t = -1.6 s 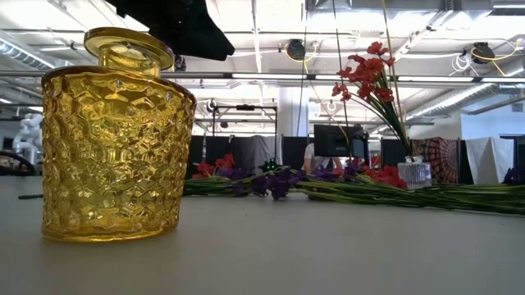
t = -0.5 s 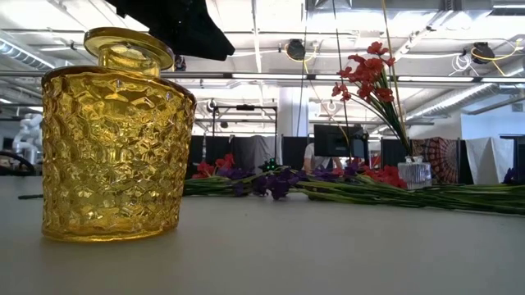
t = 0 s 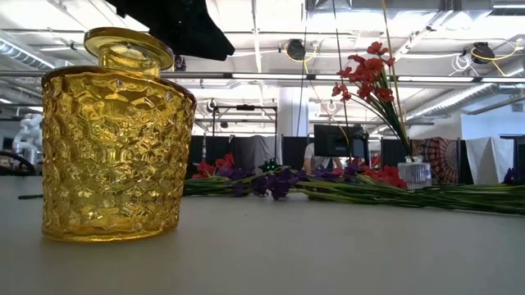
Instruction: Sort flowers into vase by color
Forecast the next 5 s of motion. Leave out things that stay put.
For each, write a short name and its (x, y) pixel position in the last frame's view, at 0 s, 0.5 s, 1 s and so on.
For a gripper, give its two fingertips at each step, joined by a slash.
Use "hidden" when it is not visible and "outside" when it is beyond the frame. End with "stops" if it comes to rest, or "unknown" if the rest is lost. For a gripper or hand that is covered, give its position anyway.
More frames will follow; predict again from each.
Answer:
red flower bunch: hidden hidden hidden hidden (523, 90) hidden hidden (464, 21) (443, 25) (419, 25) (419, 26)
robot's right gripper: outside outside outside outside outside outside outside outside outside (423, 14)/(423, 14) (426, 30)/(426, 30)

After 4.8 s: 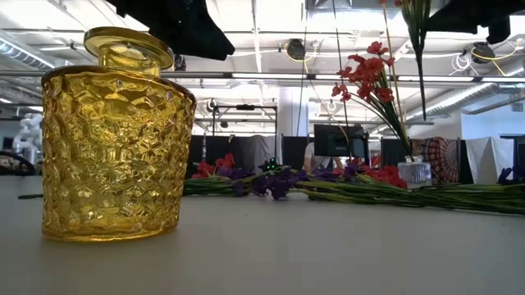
red flower bunch: (416, 26) (423, 26) (428, 28) (435, 29) (443, 32) (441, 35) (437, 37) (421, 41) (404, 31) (410, 35) (409, 45)
robot's right gripper: (422, 26)/(422, 26) (432, 34)/(432, 34) (436, 37)/(436, 37) (445, 39)/(445, 39) (447, 41)/(447, 41) (448, 43)/(448, 43) (457, 46)/(457, 46) (429, 54)/(429, 54) (406, 42)/(406, 42) (420, 51)/(420, 51) (410, 64)/(410, 64)

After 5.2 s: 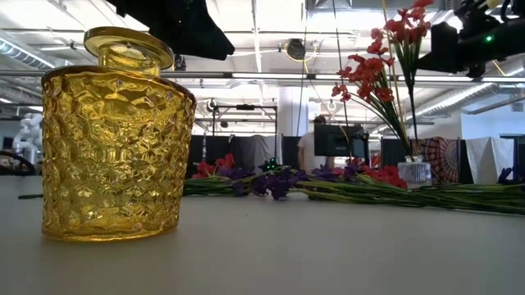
red flower bunch: (407, 49) (407, 62) (405, 67) (404, 73) (402, 78) (394, 86) (387, 92) stops
robot's right gripper: (411, 66)/(411, 66) (411, 78)/(411, 78) (411, 76)/(411, 76) (408, 90)/(408, 90) (408, 95)/(408, 95) (403, 94)/(413, 95) (416, 73)/(429, 79) (430, 40)/(428, 58) (444, 53)/(439, 73) stops

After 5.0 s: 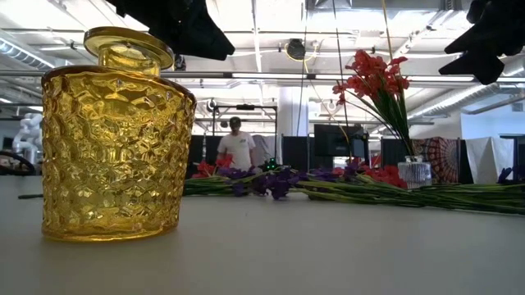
robot's left gripper: (227, 57)/(234, 52) (214, 57)/(224, 54) (184, 78)/(195, 79) (173, 91)/(186, 89) (172, 93)/(183, 88) (184, 87)/(193, 81) (185, 88)/(192, 80) (175, 124)/(183, 118) (130, 141)/(141, 140) (146, 169)/(157, 168) (160, 182)/(170, 180)

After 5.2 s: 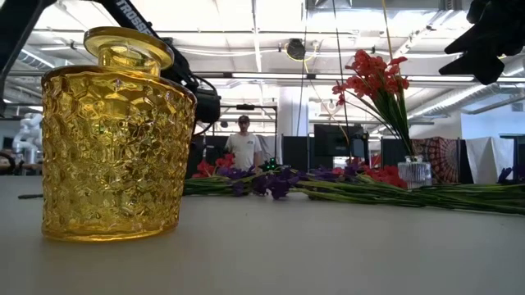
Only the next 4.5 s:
red flower bunch: hidden hidden hidden hidden hidden (212, 95) (244, 175) stops
robot's left gripper: (158, 185)/(169, 183) (156, 185)/(167, 184) (162, 185)/(164, 185) (166, 182)/(167, 182) (205, 124)/(205, 124) (232, 74)/(232, 74) (239, 51)/(239, 51) (244, 62)/(245, 62) (250, 72)/(251, 72) (251, 75)/(253, 74)

